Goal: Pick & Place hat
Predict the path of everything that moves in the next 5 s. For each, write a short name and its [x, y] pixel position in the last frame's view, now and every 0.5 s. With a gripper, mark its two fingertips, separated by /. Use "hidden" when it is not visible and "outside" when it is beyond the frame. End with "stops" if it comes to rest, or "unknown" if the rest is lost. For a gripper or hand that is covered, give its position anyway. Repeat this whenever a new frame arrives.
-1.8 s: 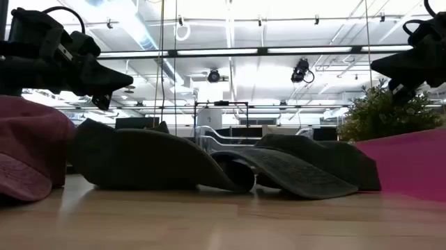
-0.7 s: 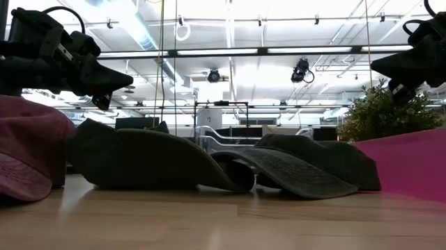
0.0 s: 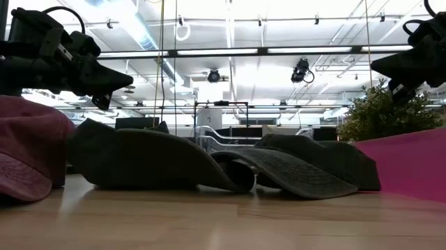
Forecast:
robot's left gripper: [132, 83]/[132, 83] [132, 83]/[132, 83] [133, 83]/[133, 83] [128, 21]/[128, 21] outside outside [138, 2]/outside [94, 29]/[102, 2] [40, 51]/[38, 23] [9, 94]/outside outside
robot's right gripper: [372, 65]/[371, 66] [372, 65]/[371, 66] [372, 64]/[371, 65] [375, 16]/[375, 18] outside outside outside outside outside outside outside

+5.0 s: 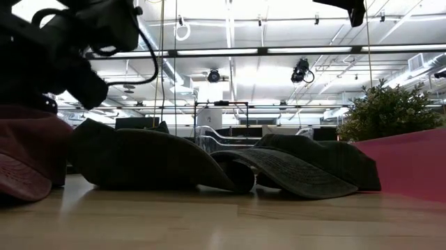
maroon baseball cap: [29, 151] [21, 142] [76, 64] [137, 22] [176, 12] [204, 6] [215, 7] [222, 6] [224, 6] [225, 6] [227, 4]
olive green baseball cap: [152, 160] [152, 160] [162, 149] [150, 162] stops
robot's left gripper: outside outside [77, 4]/[77, 4] outside outside outside outside outside outside outside outside
robot's right gripper: outside outside outside outside outside/[312, 4] outside outside/[263, 10] outside outside/[258, 1] outside outside

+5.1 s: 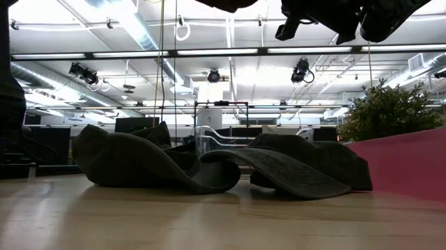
maroon baseball cap: [227, 3] [241, 9] [271, 15] [325, 31] [369, 51] [398, 63] [424, 75] [435, 85] [442, 100] [440, 117] [432, 125]
robot's left gripper: outside outside outside outside [172, 11]/outside [173, 11]/outside [173, 15]/[177, 2] stops

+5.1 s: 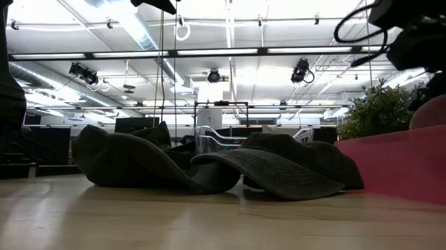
dark baseball cap: [162, 149] [162, 149] [162, 149] [162, 149] [162, 149] [162, 149] [159, 141] [154, 123] [178, 73] [207, 11] [219, 1]
robot's left gripper: [175, 14]/[179, 1] [175, 14]/[180, 2] [169, 27]/[177, 17] [159, 62]/[172, 54] [154, 103]/[172, 99] [153, 127]/[168, 128] [156, 136]/[162, 136] [152, 114]/[153, 114] [166, 59]/[167, 58] outside outside
robot's right gripper: outside [429, 98]/[415, 106] [359, 34]/[358, 36] outside/[308, 12] outside/[291, 11] outside/[280, 10] outside/[277, 13] outside/[277, 11] outside/[276, 15] [272, 13]/[276, 33] outside/[266, 14]

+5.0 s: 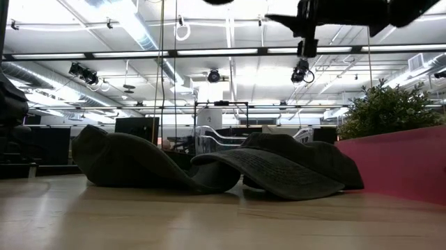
dark baseball cap: [219, 1] hidden hidden hidden hidden hidden hidden [258, 95] [252, 118] [254, 129] [264, 134]
robot's left gripper: outside outside outside outside outside outside outside outside outside [199, 1]/outside [205, 7]/outside
robot's right gripper: outside/[266, 14] outside outside outside outside outside [269, 36]/[269, 36] [260, 74]/[260, 74] [254, 89]/[254, 89] [253, 107]/[253, 108] [255, 110]/[256, 111]

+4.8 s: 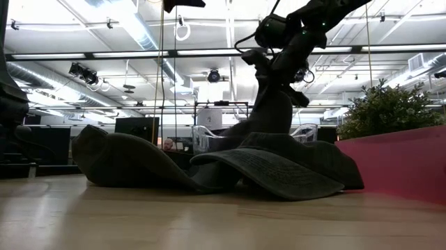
dark baseball cap: [258, 132] [273, 136] [295, 136] [304, 137] stops
clear plastic bin: [255, 151] [256, 151] [268, 151] [273, 151] stops
robot's left gripper: [204, 5]/outside [205, 7]/outside [205, 7]/outside [205, 8]/outside [191, 24]/[192, 16] [156, 36]/[159, 24] [145, 31]/[139, 9] [131, 72]/[110, 60] [125, 78]/[120, 72] [72, 98]/[71, 98] [66, 132]/[69, 132]
robot's right gripper: [254, 109]/[255, 110] [265, 119]/[266, 120] [283, 124]/[285, 125] [293, 122]/[304, 126] [299, 66]/[308, 73] [306, 23]/[308, 25] [300, 18]/[302, 21] [300, 18]/[302, 21] [302, 18]/[304, 21] [302, 17]/[303, 20] [298, 14]/[299, 18]

